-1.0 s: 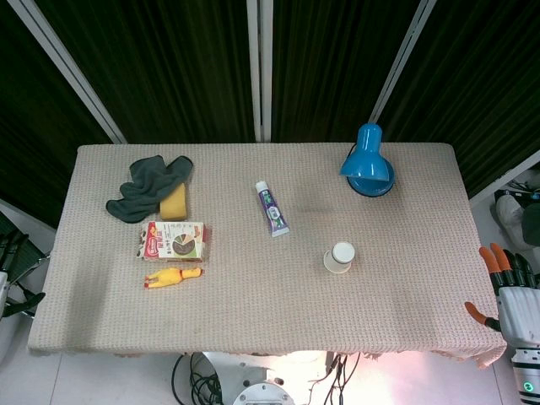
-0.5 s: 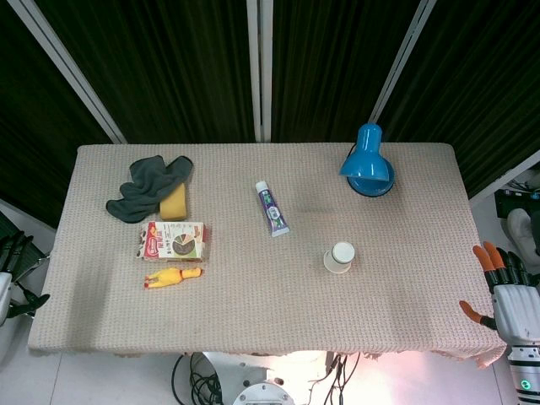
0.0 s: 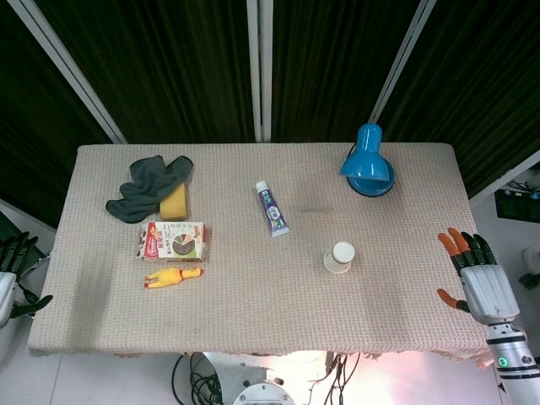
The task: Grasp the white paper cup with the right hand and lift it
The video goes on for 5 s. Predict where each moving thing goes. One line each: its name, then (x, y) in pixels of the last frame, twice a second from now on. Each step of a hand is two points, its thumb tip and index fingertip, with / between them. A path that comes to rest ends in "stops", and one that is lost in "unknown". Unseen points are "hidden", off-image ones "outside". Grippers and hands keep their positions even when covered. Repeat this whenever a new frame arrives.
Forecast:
white paper cup: (339, 257) (339, 257) (339, 257) (339, 257) (334, 257) (322, 264) (325, 275) (335, 274) stops
right robot hand: (438, 290)/(440, 235) (368, 273)/(344, 224) (350, 268)/(326, 223) (346, 265)/(328, 234) (342, 265)/(331, 239) (331, 273)/(327, 246) (335, 285)/(331, 254) (351, 290)/(344, 236) (348, 286)/(330, 235) (333, 294)/(317, 261) (332, 289)/(321, 265)

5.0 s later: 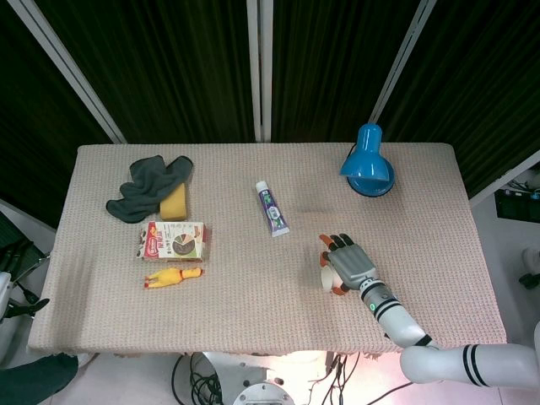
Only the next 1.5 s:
white paper cup: (338, 275) (329, 265) (322, 262) (323, 270)
right robot hand: (332, 289)/(321, 265) (324, 278)/(317, 253) (319, 274)/(317, 247) (323, 283)/(321, 254)

